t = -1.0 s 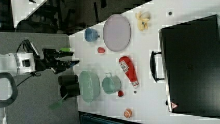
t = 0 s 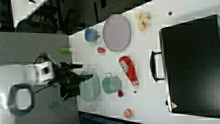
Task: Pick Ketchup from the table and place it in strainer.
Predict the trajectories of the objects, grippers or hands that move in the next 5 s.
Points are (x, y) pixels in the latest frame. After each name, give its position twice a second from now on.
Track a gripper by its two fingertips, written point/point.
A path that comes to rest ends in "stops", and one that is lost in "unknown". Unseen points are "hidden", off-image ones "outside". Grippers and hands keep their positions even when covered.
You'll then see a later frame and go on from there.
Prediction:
red plush ketchup bottle: (129, 71) (129, 71) (129, 71) (129, 72) (127, 73) (109, 74) (86, 74) (78, 81) (71, 88) (79, 88) (84, 87)
black two-finger gripper: (83, 66)/(93, 76) (100, 65)/(108, 70) (117, 65)/(123, 65) (125, 66)/(130, 65) (126, 68)/(131, 68) (108, 69)/(113, 69) (86, 69)/(91, 68) (78, 76)/(82, 76) (71, 84)/(75, 84) (79, 85)/(83, 86) (74, 82)/(80, 83)

